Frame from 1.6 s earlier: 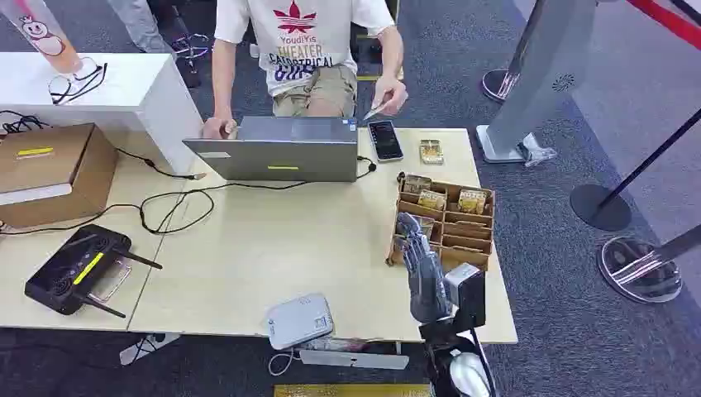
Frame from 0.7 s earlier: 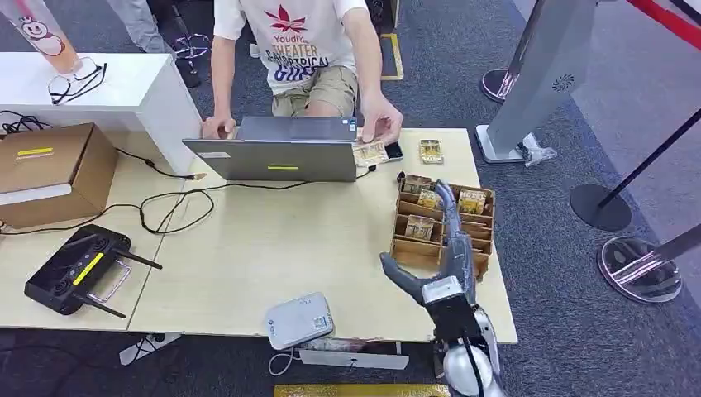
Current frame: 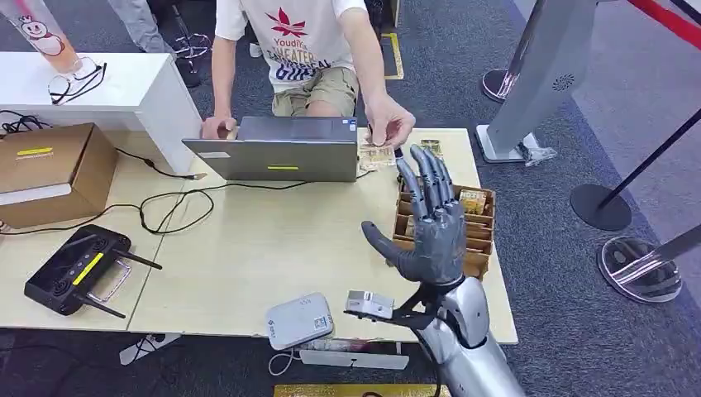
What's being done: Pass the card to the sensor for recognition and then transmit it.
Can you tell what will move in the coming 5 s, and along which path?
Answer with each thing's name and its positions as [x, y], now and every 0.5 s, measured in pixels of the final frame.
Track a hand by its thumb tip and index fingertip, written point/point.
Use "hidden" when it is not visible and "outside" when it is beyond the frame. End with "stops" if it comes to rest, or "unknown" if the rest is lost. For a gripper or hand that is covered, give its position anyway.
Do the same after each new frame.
yellow hotel card: [376, 156] [364, 179] [355, 196] [360, 184] [367, 180] [368, 180] [346, 207] [311, 264] [283, 315] [286, 338] [287, 328]
robot hand: [366, 225]/[400, 160] [363, 222]/[377, 157] [361, 217]/[358, 159] [363, 203]/[356, 179] [365, 186]/[362, 174] [363, 180]/[364, 166] [342, 206]/[345, 187] [306, 260]/[310, 235] [278, 309]/[282, 281] [280, 331]/[285, 308] [282, 320]/[286, 298]
human hand on the right: [378, 143]/[392, 147] [368, 163]/[381, 165] [361, 177]/[374, 177] [366, 168]/[382, 167] [373, 153]/[385, 156] [395, 135]/[408, 144] [416, 146]/[439, 153] [415, 150]/[437, 157] stops

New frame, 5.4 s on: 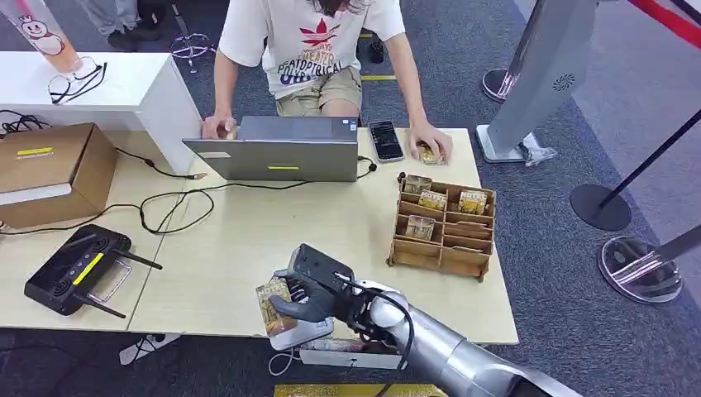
yellow hotel card: [276, 307] [278, 292] [284, 283] [297, 284] [302, 295] [305, 293] [316, 275] [319, 276] [315, 291] [312, 305] [305, 304]
robot hand: [272, 299]/[276, 274] [274, 285]/[279, 261] [280, 277]/[286, 254] [293, 278]/[299, 259] [298, 290]/[304, 272] [300, 286]/[306, 267] [313, 268]/[321, 250] [316, 270]/[324, 252] [312, 284]/[319, 266] [308, 299]/[314, 280] [300, 298]/[306, 279]

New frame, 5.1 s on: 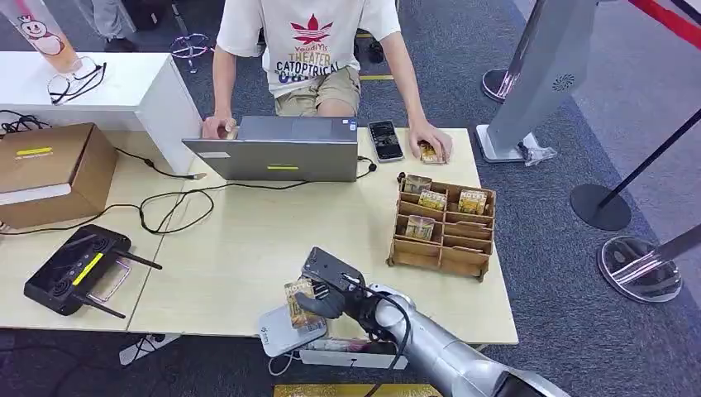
yellow hotel card: [303, 303] [300, 294] [299, 299] [298, 314] [294, 319] [287, 317] [293, 289] [300, 261] [314, 211] [331, 156] [344, 108]
robot hand: [298, 297]/[305, 279] [295, 288]/[300, 272] [294, 293]/[298, 277] [294, 308]/[297, 290] [290, 313]/[294, 294] [283, 311]/[288, 291] [292, 282]/[299, 262] [302, 253]/[310, 234] [316, 205]/[327, 185] [331, 153]/[345, 131] [343, 108]/[359, 84]
human hand on the right: [416, 154]/[439, 158] [416, 154]/[439, 158] [416, 154]/[439, 158] [416, 154]/[439, 158] [416, 154]/[439, 158] [416, 154]/[439, 158] [416, 154]/[439, 158] [416, 154]/[439, 158] [404, 136]/[424, 143] [389, 115]/[405, 124] [368, 97]/[380, 108]

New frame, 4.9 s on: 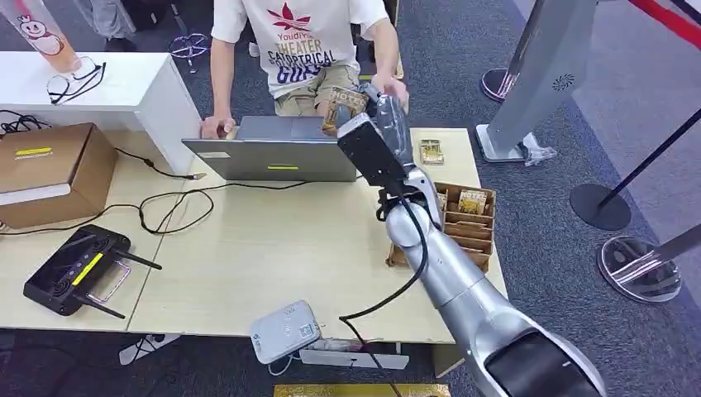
yellow hotel card: [344, 112] [345, 95] [336, 97] [388, 87] [434, 128] [432, 134] [433, 136] [430, 142] [430, 148] stops
robot hand: [343, 112]/[359, 88] [343, 93]/[357, 71] [334, 103]/[339, 72] [329, 120]/[345, 52] [320, 148]/[343, 61] [353, 185]/[391, 111] [389, 205]/[427, 138] [417, 237]/[446, 186] [437, 251]/[462, 205] [451, 258]/[471, 220] [457, 259]/[470, 226]
human hand on the right: [377, 98]/[390, 109] [331, 95]/[342, 104] [324, 93]/[333, 102] [392, 82]/[400, 88] [428, 122]/[440, 122] [426, 130]/[436, 129] [429, 135]/[439, 130] [415, 134]/[442, 136] [416, 124]/[437, 126] outside outside

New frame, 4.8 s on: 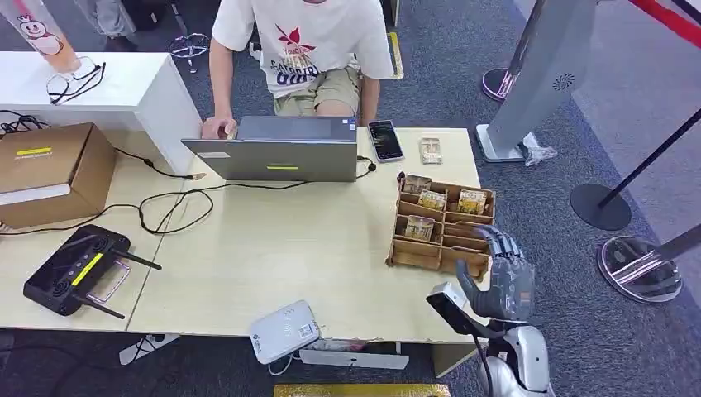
robot hand: [460, 262]/[476, 228] [452, 253]/[461, 223] [448, 251]/[455, 227] [449, 252]/[456, 231] [450, 253]/[457, 235] [452, 254]/[458, 237] [458, 255]/[461, 245] [463, 255]/[464, 247] [466, 252]/[467, 245] [471, 237]/[472, 229] [479, 214]/[480, 205]
human hand on the right: outside outside outside outside [361, 127]/[367, 130] [365, 123]/[374, 128] [368, 111]/[379, 114] [363, 88]/[372, 90] [359, 74]/[368, 74] [356, 75]/[363, 74] [349, 78]/[356, 79]

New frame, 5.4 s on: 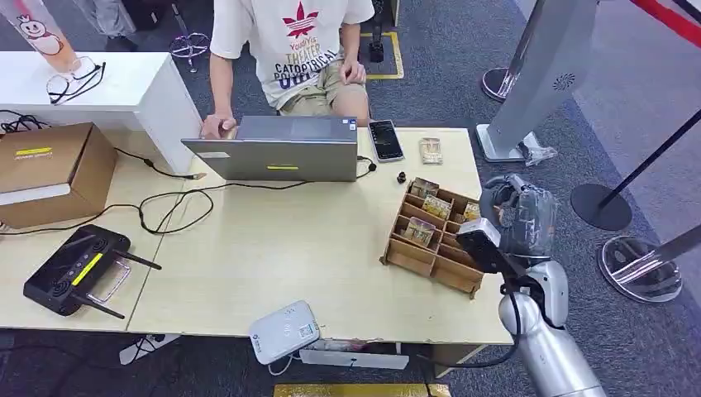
robot hand: [485, 195]/[486, 185] [475, 208]/[491, 180] [469, 221]/[491, 185] [472, 230]/[476, 218] [468, 228]/[474, 206] [469, 231]/[473, 214] [469, 234]/[474, 216] [468, 238]/[473, 218] [456, 241]/[459, 222] [456, 240]/[458, 225] [462, 243]/[466, 228]
human hand on the left: [229, 128]/[218, 140] [229, 128]/[218, 140] [229, 128]/[218, 140] [230, 126]/[220, 139] [230, 126]/[220, 139] [236, 123]/[227, 137] [268, 110]/[263, 124] [296, 101]/[294, 116] [306, 106]/[306, 126] [271, 101]/[266, 117] [239, 123]/[226, 138]
human hand on the right: [344, 80]/[349, 82] [352, 76]/[358, 76] [360, 71]/[367, 70] [369, 65]/[377, 63] [369, 66]/[377, 64] [362, 71]/[370, 70] [350, 79]/[356, 81] [339, 86]/[345, 89] stops

